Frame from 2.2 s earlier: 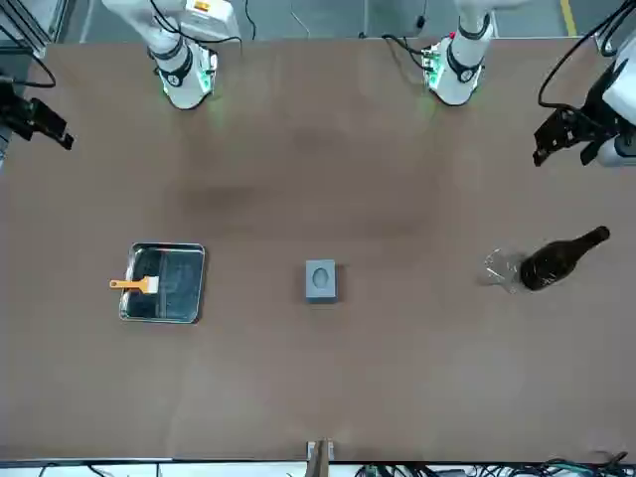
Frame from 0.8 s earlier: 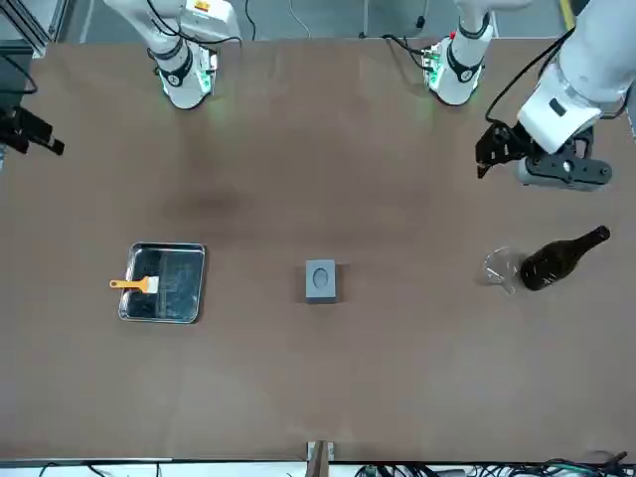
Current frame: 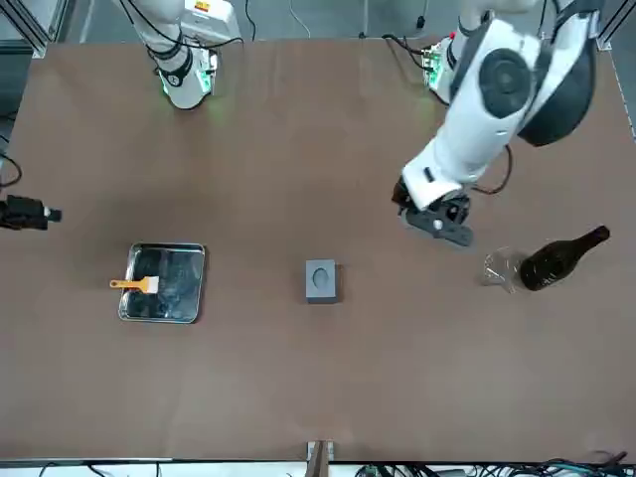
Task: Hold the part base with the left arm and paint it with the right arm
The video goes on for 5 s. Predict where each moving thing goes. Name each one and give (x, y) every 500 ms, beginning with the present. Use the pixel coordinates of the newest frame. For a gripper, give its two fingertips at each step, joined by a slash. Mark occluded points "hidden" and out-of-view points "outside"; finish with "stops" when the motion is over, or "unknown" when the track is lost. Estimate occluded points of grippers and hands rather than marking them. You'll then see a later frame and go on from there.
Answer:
orange-handled paintbrush: (137, 285) (137, 285) (137, 285) (137, 285) (137, 285) (137, 285) (138, 285) (139, 285) (140, 285) (137, 280) (117, 277)
left gripper: (61, 213)/(59, 220) (93, 258)/(91, 263) (97, 275)/(95, 280) (102, 282)/(101, 287) (110, 282)/(109, 287) (117, 281)/(117, 287) (120, 281)/(120, 287) (122, 281)/(122, 287) (123, 282)/(123, 287) (119, 279)/(119, 283) (98, 274)/(98, 278)
right gripper: (400, 214)/(430, 227) (356, 230)/(383, 242) (338, 251)/(362, 263) (328, 265)/(349, 277) (323, 267)/(344, 280) (319, 269)/(339, 282) stops

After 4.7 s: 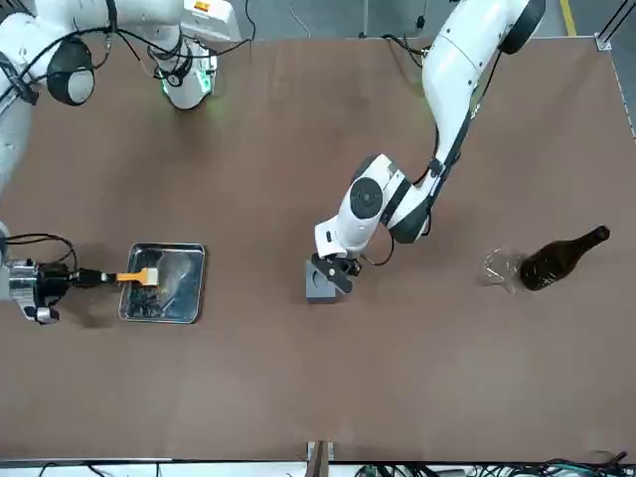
orange-handled paintbrush: (135, 277) (105, 276) (120, 277) (138, 275) (140, 278) (143, 281) (145, 284) (169, 283) (188, 275) (177, 273) (156, 282)
left gripper: (116, 276)/(116, 280) (86, 273)/(86, 277) (107, 273)/(107, 277) (130, 270)/(130, 274) (134, 272)/(133, 276) (138, 274)/(137, 278) (142, 276)/(140, 280) (167, 275)/(165, 279) (187, 269)/(185, 273) (173, 269)/(171, 273) (150, 277)/(148, 281)

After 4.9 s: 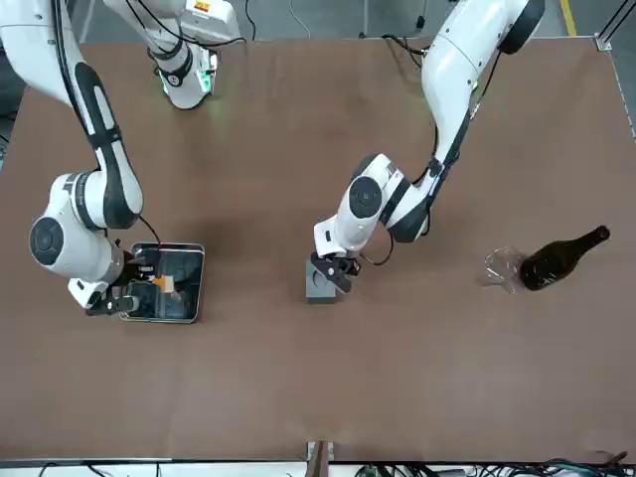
orange-handled paintbrush: (160, 282) (140, 280) (126, 282) (138, 294) (172, 306) (201, 315) (231, 323) (248, 316) (266, 310) (284, 303) (284, 295)
left gripper: (154, 277)/(152, 281) (133, 275)/(132, 279) (118, 277)/(117, 281) (126, 288)/(125, 292) (156, 300)/(155, 304) (186, 309)/(185, 313) (217, 318)/(216, 323) (234, 312)/(233, 317) (251, 306)/(251, 310) (268, 300)/(268, 304) (271, 292)/(271, 296)

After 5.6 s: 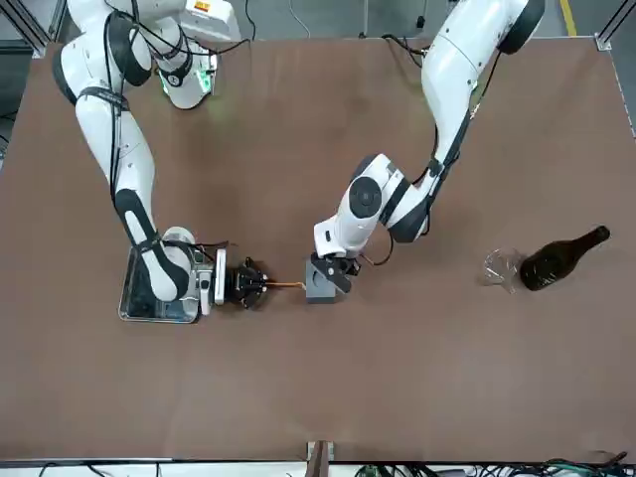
orange-handled paintbrush: (284, 285) (285, 279) (285, 272) (285, 265) (285, 268) (286, 280) (285, 294) (271, 315) (218, 305) (157, 286) (141, 282)
left gripper: (274, 282)/(274, 287) (274, 276)/(274, 281) (274, 270)/(274, 275) (274, 264)/(274, 268) (274, 267)/(274, 271) (277, 278)/(277, 282) (275, 291)/(275, 295) (256, 311)/(255, 315) (201, 300)/(200, 304) (138, 281)/(137, 285) (122, 278)/(121, 282)

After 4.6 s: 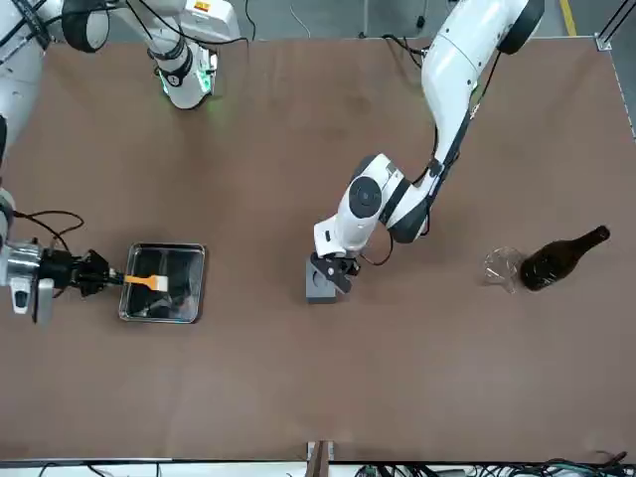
orange-handled paintbrush: (145, 282) (140, 282) stops
left gripper: (125, 277)/(124, 281) (121, 278)/(120, 282) (117, 278)/(117, 282) (114, 278)/(114, 282) (116, 278)/(116, 283) (116, 278)/(116, 284) (115, 276)/(113, 286) (92, 268)/(89, 277) (63, 242)/(62, 249) (67, 201)/(65, 210) (67, 162)/(65, 171)
right gripper: (317, 269)/(337, 281) (317, 269)/(337, 281) (317, 269)/(337, 281) (317, 269)/(337, 281) (317, 269)/(337, 281) (317, 267)/(338, 280) (339, 260)/(365, 274) (416, 239)/(450, 249) (502, 198)/(544, 202) (539, 173)/(587, 174) (556, 177)/(605, 177)

